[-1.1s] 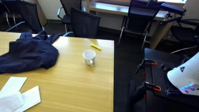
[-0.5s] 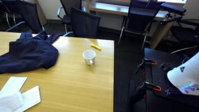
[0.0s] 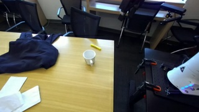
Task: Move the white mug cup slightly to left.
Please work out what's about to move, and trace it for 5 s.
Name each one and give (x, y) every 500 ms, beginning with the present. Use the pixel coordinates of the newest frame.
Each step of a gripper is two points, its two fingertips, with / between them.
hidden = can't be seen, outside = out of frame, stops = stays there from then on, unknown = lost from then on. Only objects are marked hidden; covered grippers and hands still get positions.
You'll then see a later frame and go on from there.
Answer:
white mug: (90, 58) (90, 58) (90, 58) (89, 58) (87, 61) (84, 67) (87, 71) (92, 69) (97, 71) stops
gripper: (129, 16)/(121, 19) (114, 39)/(104, 43) (102, 49)/(92, 53) (97, 53)/(89, 55) (93, 54)/(91, 55) (89, 60)/(88, 60) (91, 68)/(90, 69) (96, 62)/(95, 63) (100, 65)/(100, 66) (100, 62)/(97, 66) (108, 41)/(101, 50)

